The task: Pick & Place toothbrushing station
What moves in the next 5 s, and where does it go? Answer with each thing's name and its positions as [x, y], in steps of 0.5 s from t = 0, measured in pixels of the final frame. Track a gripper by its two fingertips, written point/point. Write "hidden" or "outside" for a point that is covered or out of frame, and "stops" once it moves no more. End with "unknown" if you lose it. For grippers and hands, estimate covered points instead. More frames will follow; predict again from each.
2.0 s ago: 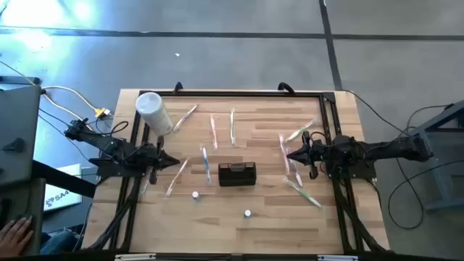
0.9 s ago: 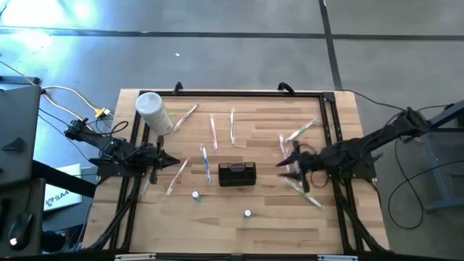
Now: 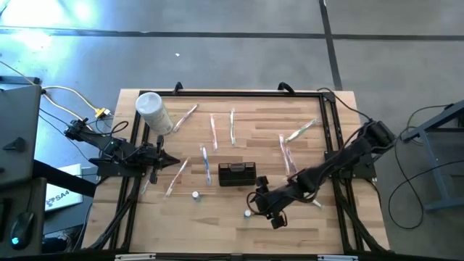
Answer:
small blue bottle with white cap: [247, 215] [247, 215] [247, 215] [247, 215] [247, 215] [245, 207] [239, 188] [235, 174] stops
robot's right gripper: [254, 214]/[251, 203] [248, 219]/[245, 208] [248, 219]/[245, 209] [248, 219]/[244, 209] [248, 219]/[247, 214] [244, 214]/[243, 210] [240, 194]/[239, 189] [235, 172]/[235, 167] [235, 173]/[235, 169] [236, 172]/[237, 168] [234, 175]/[235, 171]

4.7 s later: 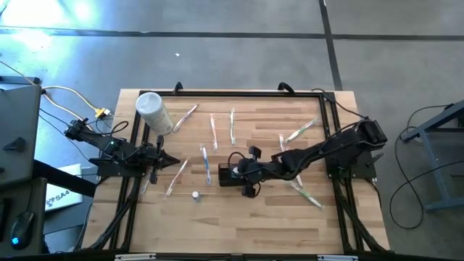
robot's left gripper: [180, 162]/[180, 163] [180, 163]/[180, 163] [180, 163]/[180, 163] [180, 163]/[180, 163] [180, 163]/[180, 163] [180, 163]/[180, 163] [180, 163]/[180, 163] [180, 163]/[180, 163] [180, 163]/[180, 163] [180, 163]/[179, 164] [188, 167]/[185, 176]

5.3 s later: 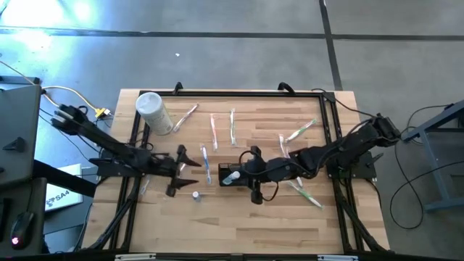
robot's left gripper: [205, 168]/[202, 184] [232, 174]/[232, 191] [233, 175]/[233, 189] [233, 179]/[233, 183] [228, 178]/[228, 181] [228, 180]/[228, 184] [228, 180]/[228, 183] [228, 178]/[228, 182] [228, 179]/[228, 182] [228, 176]/[228, 184] [221, 166]/[222, 184]
robot's right gripper: [232, 180]/[232, 174] [230, 181]/[231, 176] [232, 183]/[232, 178] [232, 184]/[232, 177] [238, 188]/[240, 175] [238, 185]/[240, 171] [237, 186]/[238, 172] [232, 187]/[232, 174] [232, 186]/[231, 178] [233, 184]/[233, 180] [240, 182]/[241, 178]

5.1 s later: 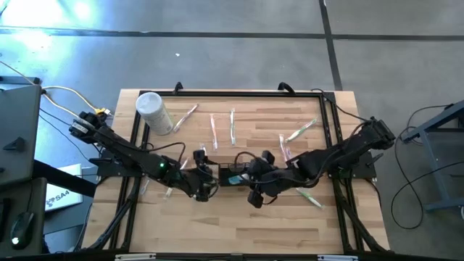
robot's left gripper: [218, 163]/[220, 180] [199, 146]/[203, 161] [192, 139]/[196, 154] stops
robot's right gripper: [241, 179]/[243, 175] [243, 170]/[246, 168] [240, 170]/[243, 168] [243, 168]/[246, 166] [241, 174]/[244, 172] [239, 177]/[242, 174] [240, 178]/[242, 175] [239, 175]/[242, 172] [238, 178]/[240, 175] stops

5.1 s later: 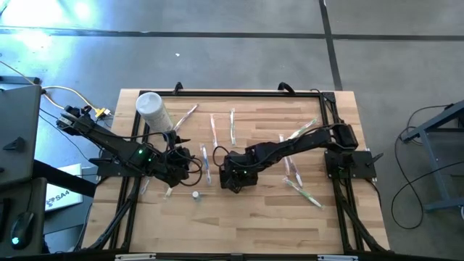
robot's left gripper: [190, 140]/[195, 154] [190, 140]/[195, 154] [190, 140]/[195, 154] [190, 140]/[195, 154] [190, 140]/[195, 154] [190, 140]/[194, 155] [190, 146]/[193, 161] [187, 153]/[191, 168] stops
robot's right gripper: [236, 178]/[238, 174] [235, 180]/[239, 174] [234, 178]/[238, 173] [234, 179]/[238, 173] [235, 178]/[240, 173] [239, 170]/[243, 165] [259, 159]/[265, 153] [287, 155]/[294, 149] [298, 159]/[305, 155] [292, 163]/[298, 160] [291, 162]/[297, 159]

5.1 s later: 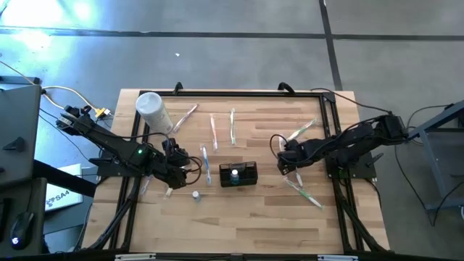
wrapped purple toothbrush: [295, 167] [289, 159] [276, 150] [261, 153] [255, 157] [250, 160] [248, 162] stops
robot's right gripper: [291, 162]/[297, 159] [296, 155]/[296, 155] [272, 141]/[272, 141] [258, 149]/[258, 149] [251, 154]/[251, 154] [247, 157]/[247, 157] [246, 158]/[246, 158] [246, 160]/[246, 160] [245, 161]/[246, 157] stops

